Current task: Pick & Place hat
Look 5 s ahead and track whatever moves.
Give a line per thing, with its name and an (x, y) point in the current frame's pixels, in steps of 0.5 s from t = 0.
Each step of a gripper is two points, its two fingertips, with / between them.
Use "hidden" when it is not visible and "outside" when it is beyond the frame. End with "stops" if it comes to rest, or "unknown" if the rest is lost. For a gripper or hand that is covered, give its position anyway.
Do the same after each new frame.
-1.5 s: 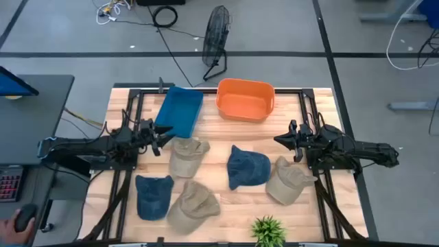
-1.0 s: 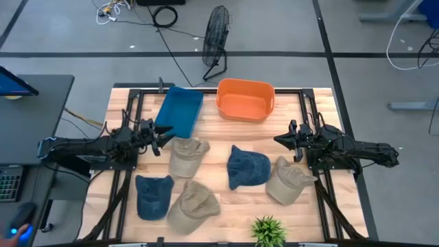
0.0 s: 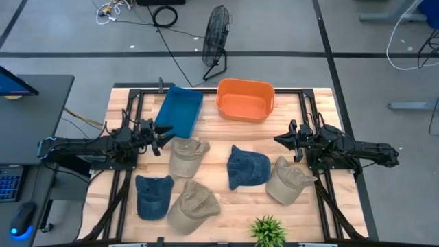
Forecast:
robot's left gripper: (174, 128)/(175, 134) (172, 124)/(174, 133) (164, 109)/(166, 119) (171, 112)/(174, 122) (170, 111)/(170, 118) (171, 111)/(171, 117) (185, 118)/(184, 125) (205, 131)/(206, 140) (210, 135)/(212, 146) stops
robot's right gripper: (274, 139)/(274, 138) (274, 139)/(274, 138) (274, 139)/(274, 138) (274, 134)/(274, 133) (280, 116)/(280, 116) (282, 114)/(282, 114) (298, 113)/(296, 111) (272, 138)/(268, 130) (257, 169)/(253, 159) (248, 167)/(242, 158) (244, 162)/(240, 154)

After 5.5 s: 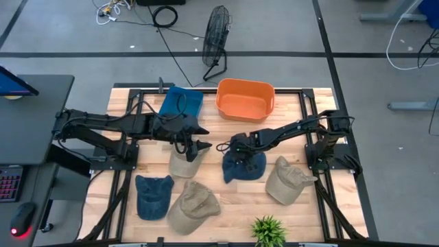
blue denim cap: (244, 163) (248, 158) (249, 91) (249, 96) (248, 101) stops
robot's left gripper: (209, 133)/(212, 145) (210, 133)/(213, 144) (212, 132)/(215, 143) (212, 131)/(215, 143) (212, 130)/(215, 141) (212, 130)/(215, 141) (212, 130)/(215, 141) (209, 130)/(213, 140) (186, 150)/(190, 159) (176, 170)/(180, 180) (170, 181)/(174, 191)
robot's right gripper: (241, 159)/(240, 158) (244, 149)/(244, 149) (252, 84)/(252, 84) (244, 84)/(244, 83) (245, 98)/(245, 98) (246, 100)/(246, 100) (251, 106)/(251, 100) (254, 100)/(254, 95) (249, 104)/(250, 97) (255, 135)/(255, 127) (239, 161)/(239, 153)

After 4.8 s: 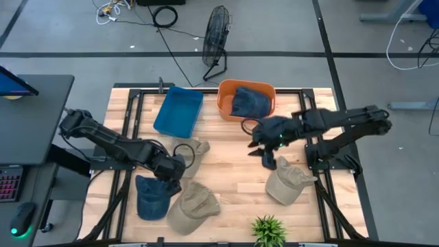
blue denim cap: (154, 197) (154, 197) (160, 197) (166, 196) (182, 186) (201, 174) (216, 162) (214, 165) (214, 162) (218, 155) (239, 123)
robot's left gripper: (173, 178)/(177, 188) (162, 184)/(167, 195) (155, 191)/(161, 200) (166, 196)/(166, 196) (188, 168)/(188, 168) (202, 157)/(202, 157) (211, 160)/(211, 160) (210, 162)/(210, 162) (212, 158)/(212, 158) (213, 156)/(214, 158) (211, 140)/(214, 148)
robot's right gripper: (249, 155)/(248, 147) (241, 162)/(241, 155) (241, 162)/(241, 155) (240, 162)/(240, 155) (226, 163)/(224, 150) (217, 165)/(214, 150) (219, 162)/(216, 149) (216, 161)/(212, 147) (220, 165)/(216, 153) (220, 155)/(219, 154) (244, 134)/(244, 134)

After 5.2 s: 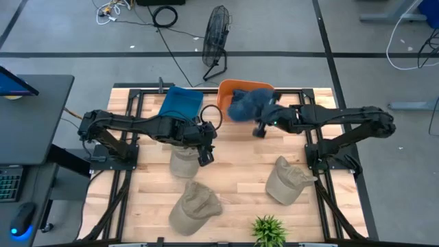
blue denim cap: (251, 105) (250, 98) (244, 102) stops
robot's left gripper: (211, 138)/(214, 147) (212, 138)/(216, 147) (212, 138)/(216, 147) (213, 138)/(216, 147) (214, 138)/(217, 146) (214, 138)/(218, 146) (214, 138)/(218, 146) (214, 138)/(218, 146) (209, 133)/(213, 142) (188, 145)/(192, 153) (184, 152)/(187, 160)
robot's right gripper: (252, 108)/(252, 108) (249, 95)/(249, 94) (237, 105)/(238, 104) (244, 108)/(247, 103) (242, 115)/(244, 112) (247, 114)/(247, 114) (248, 109)/(248, 109) (247, 109)/(247, 109) (247, 110)/(247, 110) (248, 123)/(248, 120) (247, 137)/(249, 127)

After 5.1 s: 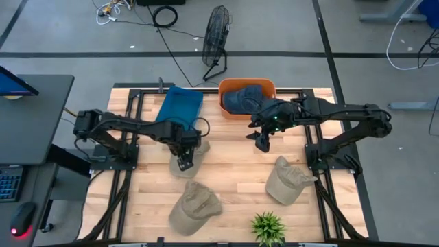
tan cap: (187, 156) (186, 158) (185, 153) (182, 125) (178, 116) (180, 119) stops
robot's left gripper: (184, 153)/(188, 161) (183, 157)/(186, 165) (188, 159)/(188, 160) (184, 128)/(184, 129) (179, 119)/(179, 119) (182, 123)/(182, 124) (180, 120)/(181, 125) (187, 148)/(187, 158) (188, 189)/(184, 200) (191, 189)/(186, 198) (191, 190)/(188, 195)

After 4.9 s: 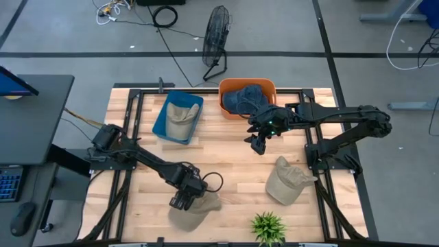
tan cap: (193, 207) (189, 173) (185, 139) (182, 117) (182, 124) stops
blue plastic bin: (178, 117) (178, 117) (178, 117) (178, 117) (180, 122) (183, 125) stops
robot's left gripper: (191, 189)/(188, 196) (191, 191)/(191, 192) (177, 139)/(177, 139) (174, 110)/(174, 110) (172, 119)/(173, 120) (178, 119)/(178, 123) (180, 112)/(182, 122) (194, 105)/(198, 114) (197, 106)/(201, 116) (197, 106)/(201, 115) (198, 110)/(202, 119)
robot's right gripper: (245, 141)/(247, 132) (245, 141)/(248, 132) (244, 140)/(247, 132) (244, 140)/(247, 132) (244, 140)/(247, 132) (244, 139)/(247, 131) (246, 139)/(249, 130) (268, 159)/(271, 150) (286, 170)/(291, 163) (284, 174)/(289, 167) (283, 174)/(283, 173)

